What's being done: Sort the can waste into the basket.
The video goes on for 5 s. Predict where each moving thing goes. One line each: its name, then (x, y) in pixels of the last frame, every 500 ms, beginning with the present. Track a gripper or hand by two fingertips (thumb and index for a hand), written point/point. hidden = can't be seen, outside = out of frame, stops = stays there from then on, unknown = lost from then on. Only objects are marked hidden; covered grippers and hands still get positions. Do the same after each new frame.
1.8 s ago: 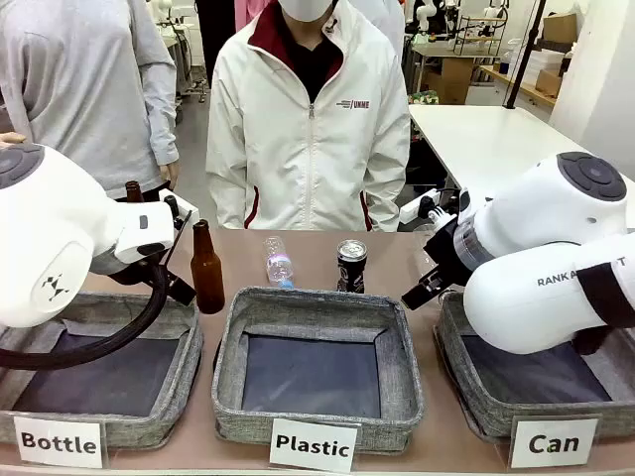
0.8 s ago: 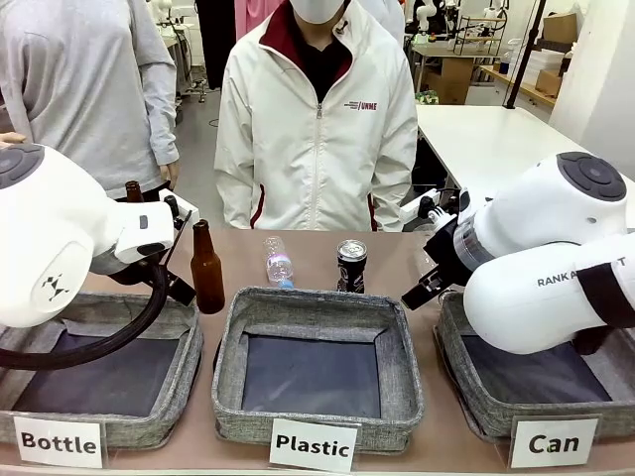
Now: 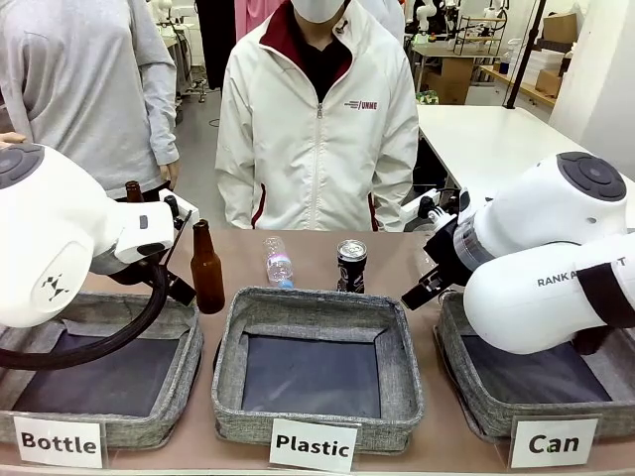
brown glass bottle: (143, 230) hidden (143, 230) (143, 230) (143, 230) (143, 230) (143, 230) (143, 230) (134, 227) (122, 222) (79, 258)
hand on the left: outside outside outside outside outside outside outside (152, 213)/(120, 224) (146, 221)/(114, 225) (138, 230)/(107, 227) (104, 261)/(50, 254)
robot's left gripper: (193, 303)/(158, 280) (205, 294)/(169, 275) (116, 232)/(92, 236) outside outside outside outside outside outside outside outside
robot's right gripper: (438, 278)/(406, 302) (457, 279)/(419, 296) (490, 237)/(464, 224) (608, 226)/(618, 186) outside outside (633, 253)/(618, 212) (603, 244)/(549, 226) (575, 236)/(522, 231) (571, 236)/(519, 231) (545, 264)/(499, 258)

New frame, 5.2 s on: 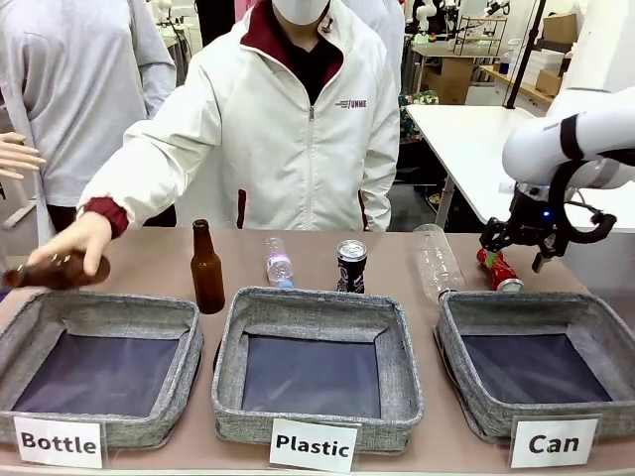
brown glass bottle: (62, 273) (76, 361) (72, 353) stops
small plastic bottle with blue cap: (279, 264) (279, 264) (279, 264) (279, 264) (279, 264) (279, 264) (279, 264) (279, 264) (279, 264) (275, 254) (284, 278)
crushed red can: (499, 270) (499, 270) (491, 269) (490, 269) (505, 251) (545, 241) (557, 277) (562, 325) (567, 373) stops
hand on the left: (90, 273)/(28, 265) (105, 346)/(50, 363) (96, 270)/(75, 283) (208, 237)/(195, 238) outside outside outside outside (287, 253)/(272, 259) (287, 252)/(264, 260) (297, 261)/(275, 277)
robot's right gripper: (533, 271)/(489, 265) (512, 275)/(474, 270) (506, 277)/(480, 274) (503, 278)/(483, 276) (512, 265)/(492, 263) (561, 241)/(538, 239) (592, 297)/(583, 308) (587, 289)/(595, 323) (588, 288)/(597, 326) (569, 287)/(565, 293) (557, 246)/(549, 206)

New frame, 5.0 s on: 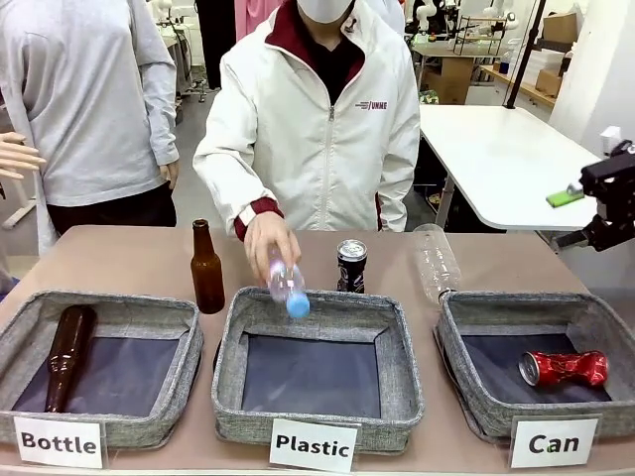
brown glass bottle: (206, 273) (206, 273) (206, 273) (206, 273) (206, 273) (206, 273) (206, 273) (206, 273) (206, 273) (201, 279) (174, 312)
small plastic bottle with blue cap: (284, 278) (298, 363) (297, 356) stops
hand on the left: (297, 261)/(275, 277) (299, 346)/(281, 356) (294, 244)/(285, 248) (257, 228)/(246, 231) outside outside outside outside (231, 230)/(210, 244) (222, 281)/(185, 293) (195, 305)/(156, 319)
robot's right gripper: (557, 246)/(549, 206) (551, 249)/(542, 211) (554, 250)/(545, 212) (554, 250)/(545, 212) (552, 250)/(541, 216) (506, 218)/(494, 215) (452, 204)/(456, 223) (451, 209)/(456, 227) (407, 215)/(411, 237) (378, 242)/(383, 265) (362, 263)/(369, 286)

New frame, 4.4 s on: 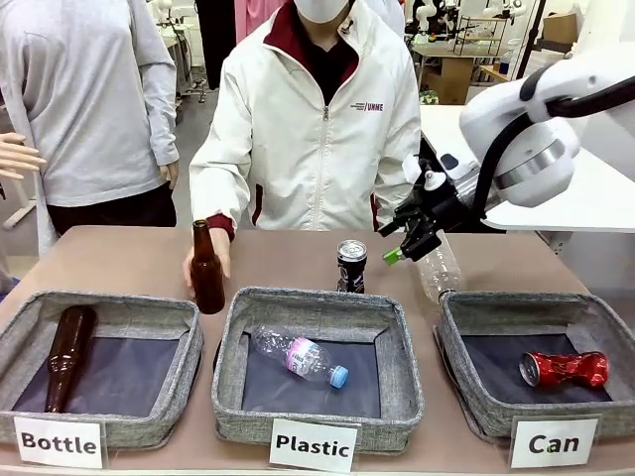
brown glass bottle: (206, 273) (180, 305) (153, 338) (130, 365) (119, 368) (111, 370) stops
black can: (351, 269) (351, 269) (351, 269) (350, 268) (346, 267) (344, 265) (382, 233) (443, 211) (503, 237) (562, 262) (586, 322)
hand on the left: (227, 276)/(190, 288) (201, 300)/(161, 314) (174, 325)/(132, 341) (158, 329)/(117, 345) (181, 251)/(159, 262) (219, 216)/(208, 223) outside outside outside outside outside
robot's left gripper: outside outside outside outside outside outside outside outside outside/(28, 297) outside/(22, 293) outside/(22, 293)
robot's right gripper: (381, 236)/(385, 260) (365, 259)/(371, 282) (355, 263)/(360, 285) (344, 268)/(346, 282) (342, 271)/(343, 278) (342, 269)/(344, 278) (368, 231)/(369, 240) (462, 212)/(467, 223) (583, 251)/(601, 266) (607, 275)/(625, 292) (600, 271)/(630, 298)

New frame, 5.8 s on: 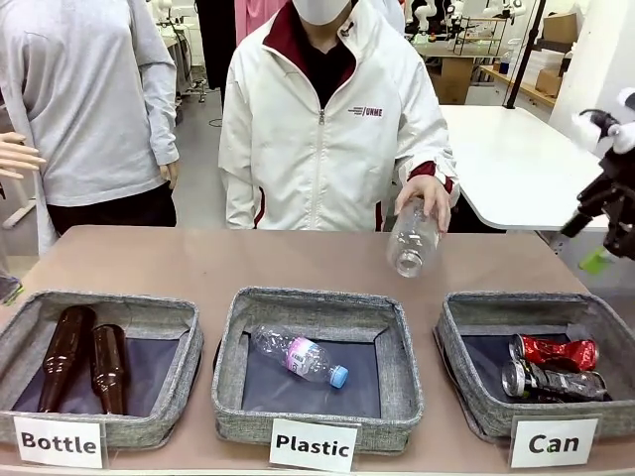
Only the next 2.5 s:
small plastic bottle with blue cap: (299, 356) (299, 356) (295, 352) (287, 340) stops
large clear plastic bottle: (415, 236) (330, 322) (318, 359) (327, 369) (316, 372) (316, 372)
hand on the right: (397, 212)/(427, 215) (338, 275)/(346, 291) (346, 296)/(359, 310) (390, 214)/(389, 221) outside outside
robot's right gripper: (563, 233)/(578, 262) (560, 169)/(580, 162) outside outside outside outside

